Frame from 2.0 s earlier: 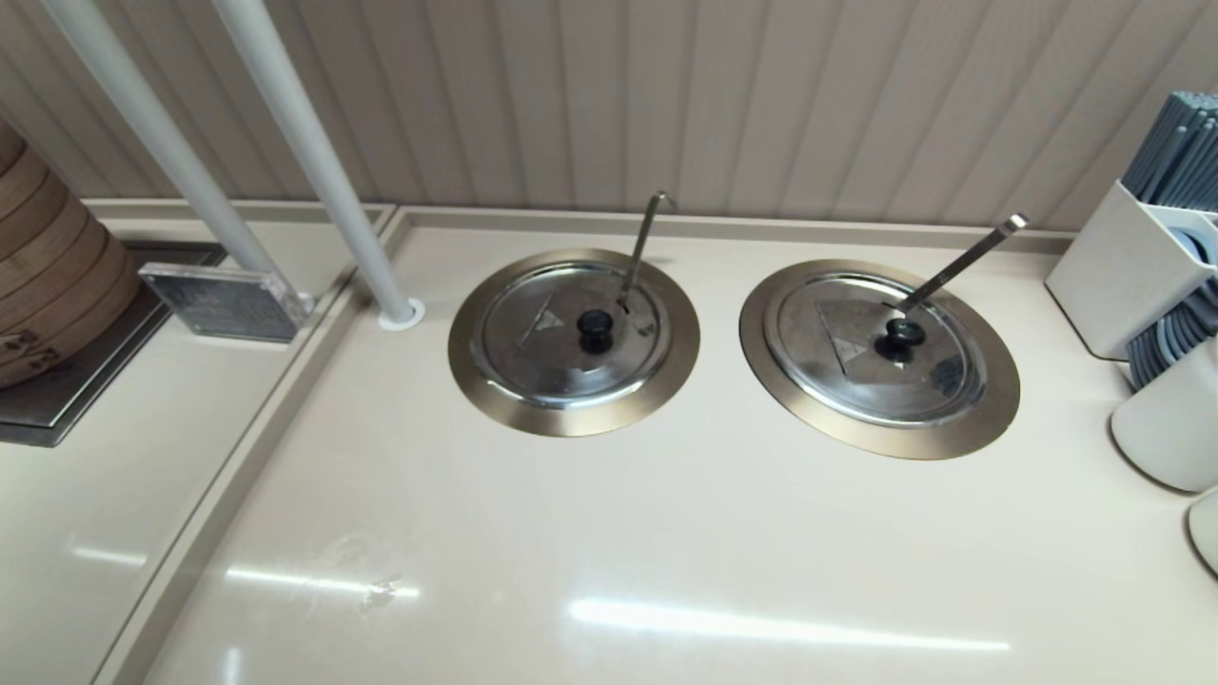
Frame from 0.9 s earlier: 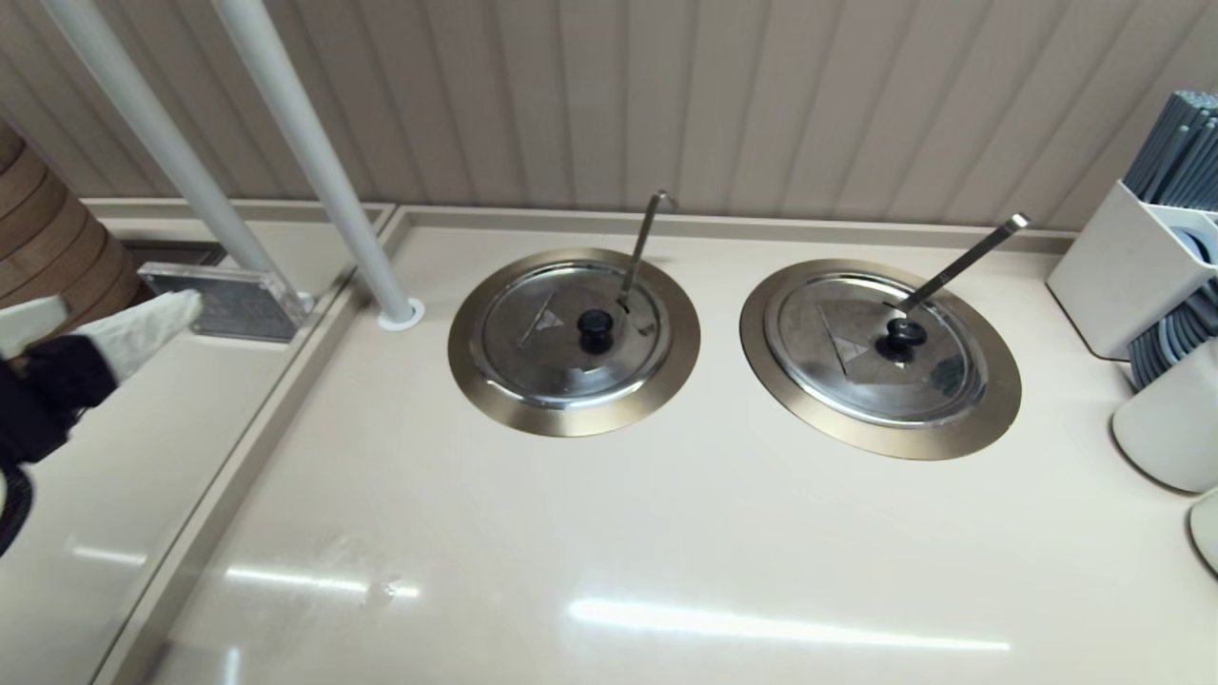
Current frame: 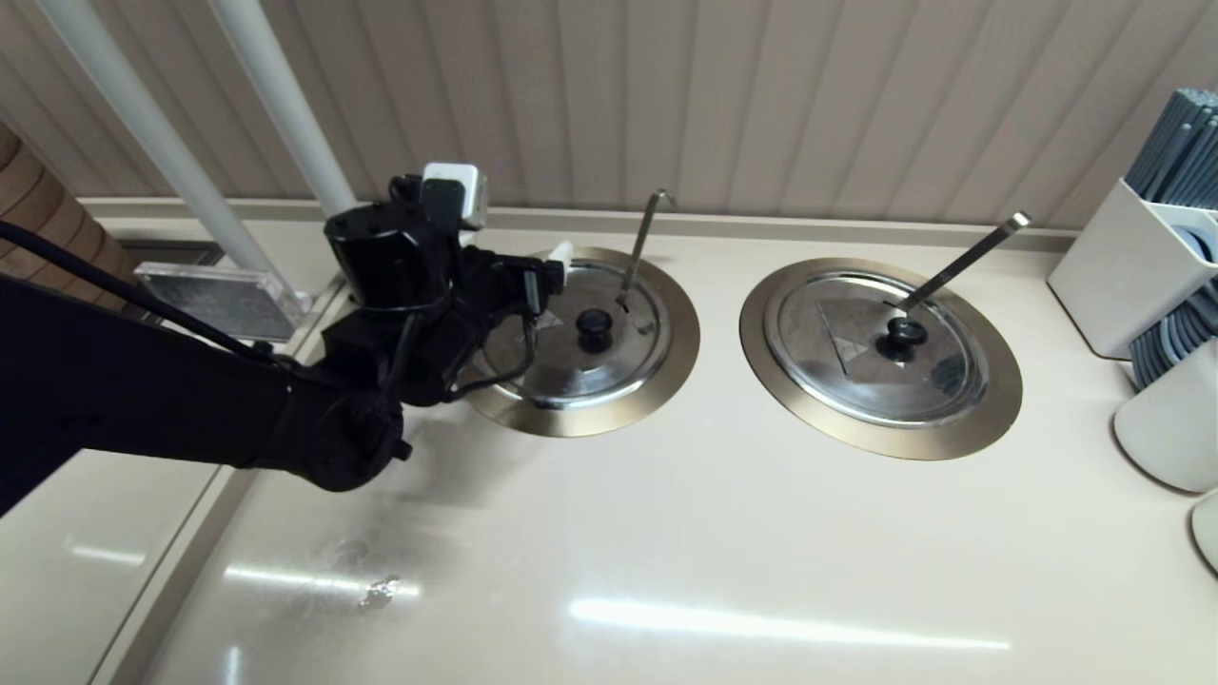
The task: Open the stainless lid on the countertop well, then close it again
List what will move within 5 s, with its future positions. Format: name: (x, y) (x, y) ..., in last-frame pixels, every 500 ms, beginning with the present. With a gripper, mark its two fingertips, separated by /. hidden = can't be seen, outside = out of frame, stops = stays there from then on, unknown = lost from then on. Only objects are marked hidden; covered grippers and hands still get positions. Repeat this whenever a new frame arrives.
robot's left gripper: (473, 235)/(568, 242) (528, 296)/(610, 312) (546, 312)/(624, 329) (551, 324)/(626, 342) (544, 319)/(618, 337) (541, 323)/(613, 344) (540, 318)/(613, 338) (538, 310)/(612, 330) (537, 297)/(613, 316) (531, 288)/(607, 307) (517, 275)/(594, 293)

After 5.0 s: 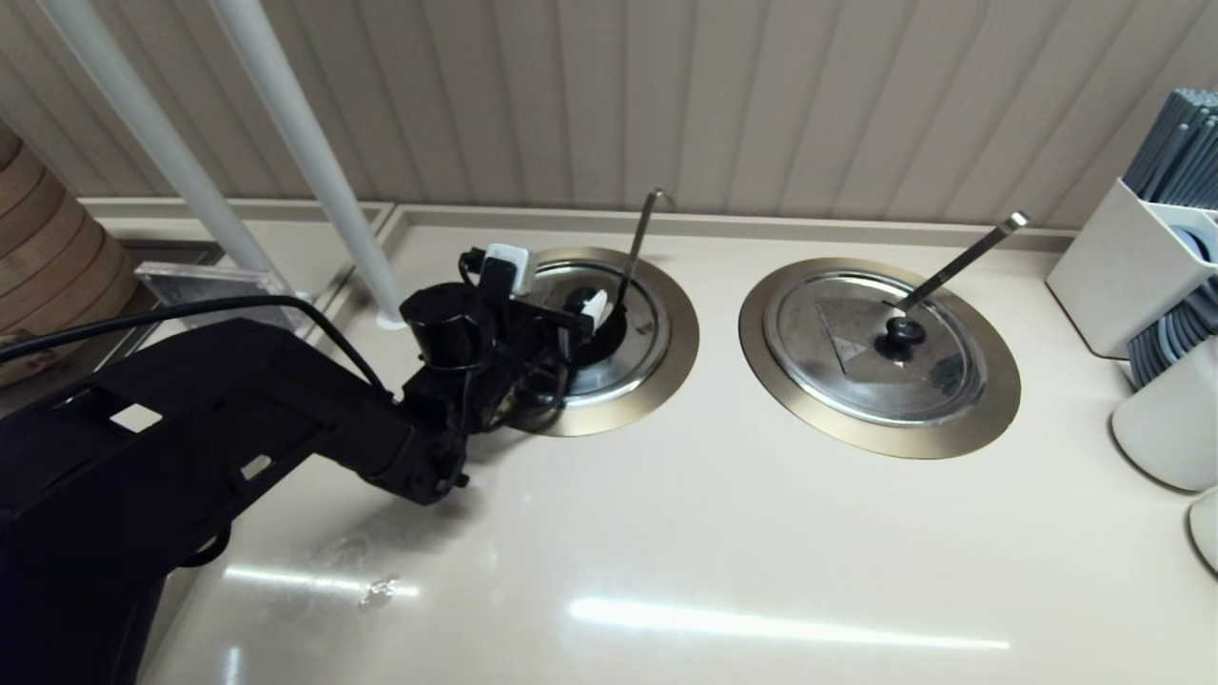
hinged stainless lid with black knob: (571, 314) (563, 308) (552, 303) (536, 297) (522, 294) (504, 293) (485, 297) (474, 305) (487, 306) stops
robot's left gripper: (517, 275)/(594, 293) (503, 263)/(582, 279) (485, 250)/(566, 265) (457, 237)/(538, 250) (428, 228)/(511, 240) (372, 235)/(458, 246) (323, 222)/(412, 230) (294, 201)/(389, 208) (379, 224)/(468, 231) (449, 267)/(537, 278) (390, 314)/(487, 323)

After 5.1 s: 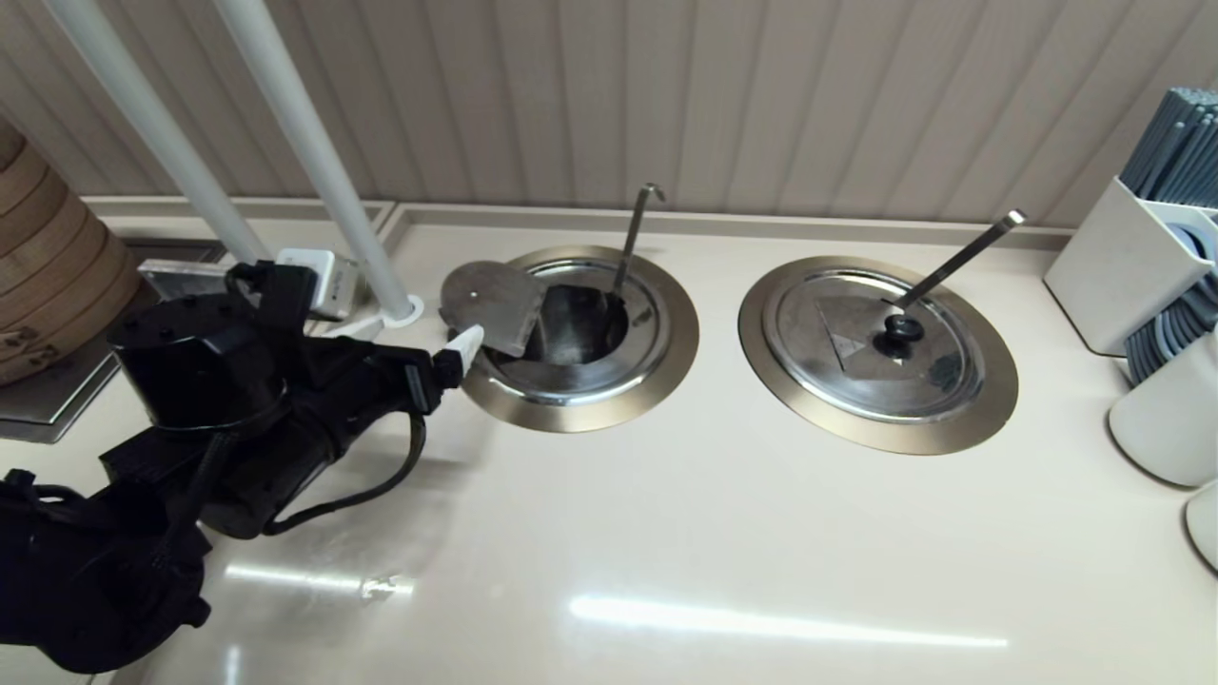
robot's left gripper: (383, 318)/(482, 326) (284, 337)/(404, 343) (124, 405)/(278, 405) (231, 367)/(358, 355) (448, 246)/(545, 252) (545, 235)/(622, 244) (572, 260)/(644, 269) (582, 262)/(653, 272) (597, 269)/(667, 279) (616, 276)/(653, 282) (632, 275)/(635, 275)

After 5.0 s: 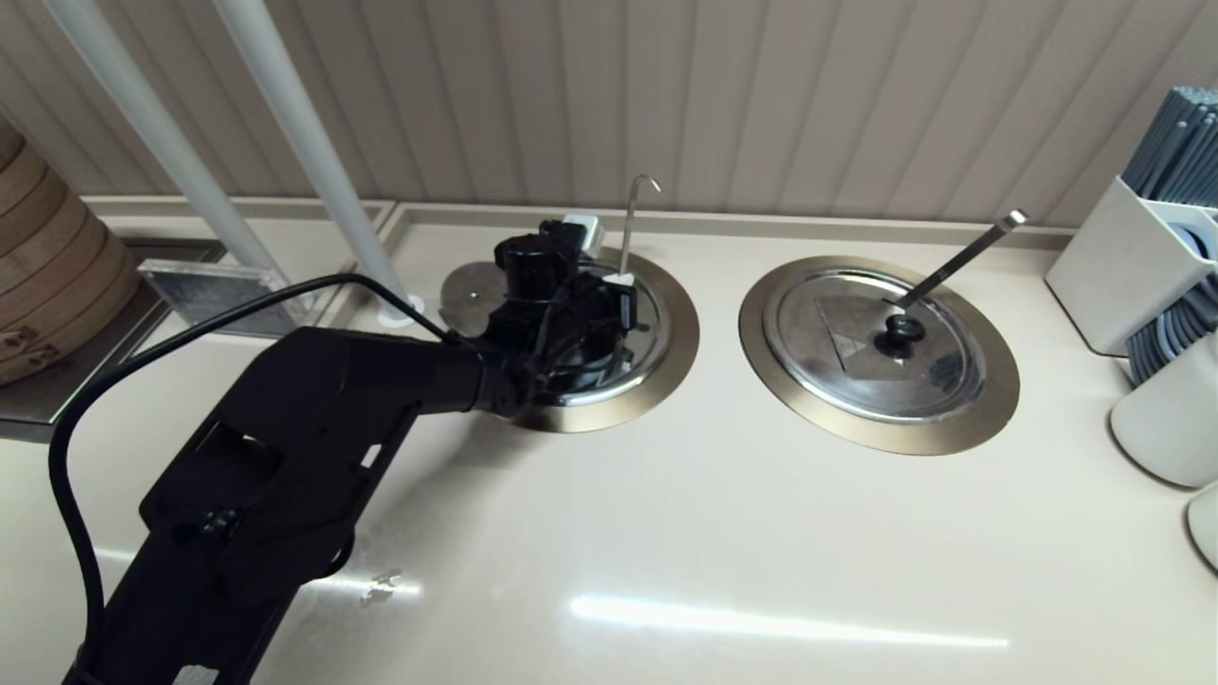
steel ladle with hooked handle: (624, 261) (611, 247) (592, 242) (570, 243) (556, 245) (552, 249) (548, 253) (552, 259) (562, 266) (562, 258) (578, 260)
robot's left gripper: (632, 275)/(635, 275) (623, 257)/(626, 257) (605, 245)/(609, 246) (584, 225)/(588, 226) (558, 238)/(561, 239) (580, 220)/(584, 220) (567, 254)/(571, 254) (581, 231)/(584, 232) (578, 265)/(581, 265) (564, 250)/(568, 251) (588, 257)/(591, 258)

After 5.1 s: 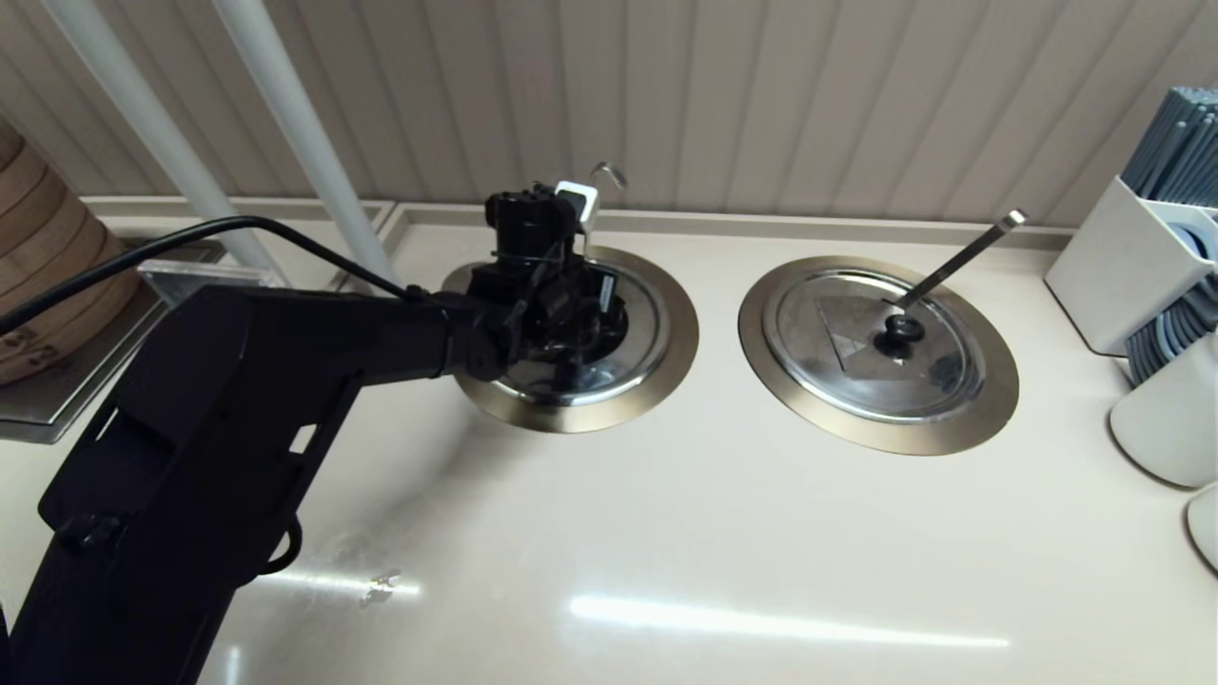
steel ladle with hooked handle: (584, 263) (592, 256) (601, 245) (598, 252) (597, 257) (630, 261) (632, 264) (624, 337) stops
robot's left gripper: (592, 259)/(596, 260) (601, 258)/(605, 259) (611, 246)/(614, 247) (611, 251)/(614, 251) (594, 248)/(616, 253) (581, 248)/(638, 258) (544, 272)/(615, 278) (483, 256)/(564, 253) (376, 293)/(461, 276) (399, 303)/(473, 278) (435, 315)/(505, 290)

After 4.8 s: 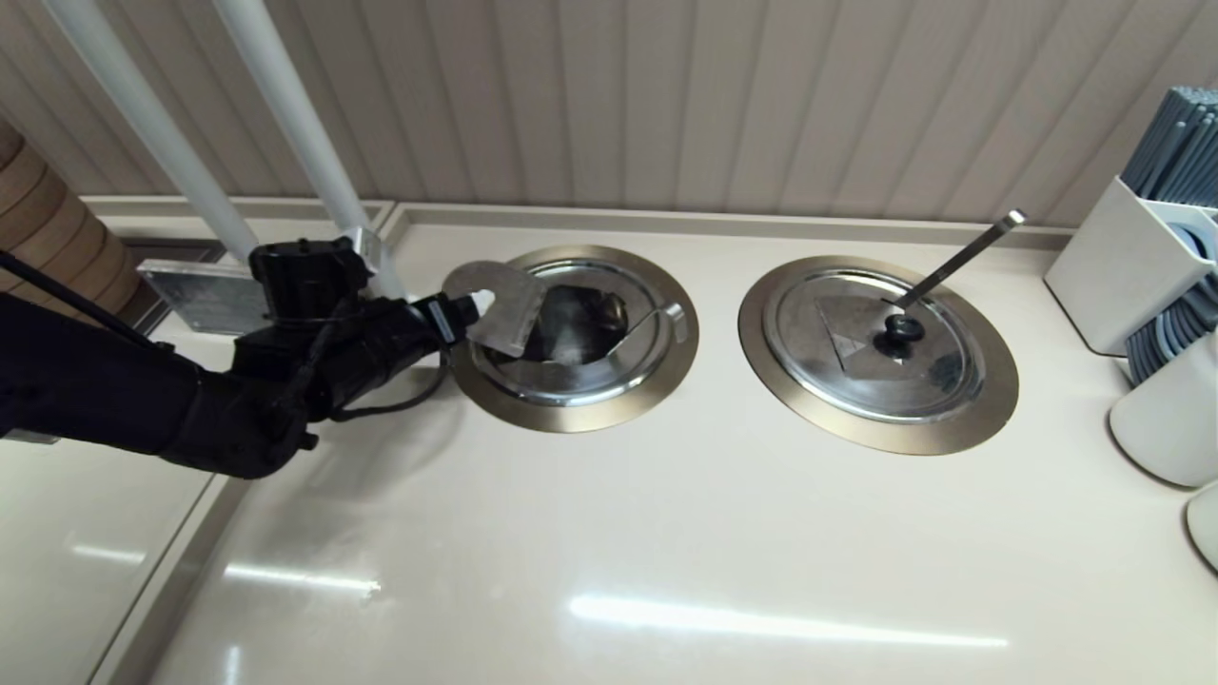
hinged stainless lid with black knob: (489, 306) (492, 302) (508, 294) (530, 291) (556, 301) (577, 324) stops
robot's left gripper: (422, 317)/(493, 291) (458, 298)/(529, 274) (480, 279)/(554, 254) (505, 257)/(584, 230) (537, 266)/(618, 241) (550, 258)/(636, 231) (544, 305)/(632, 303) (556, 313)/(637, 341) (584, 276)/(657, 299) (591, 291)/(661, 315) (591, 291)/(661, 318)

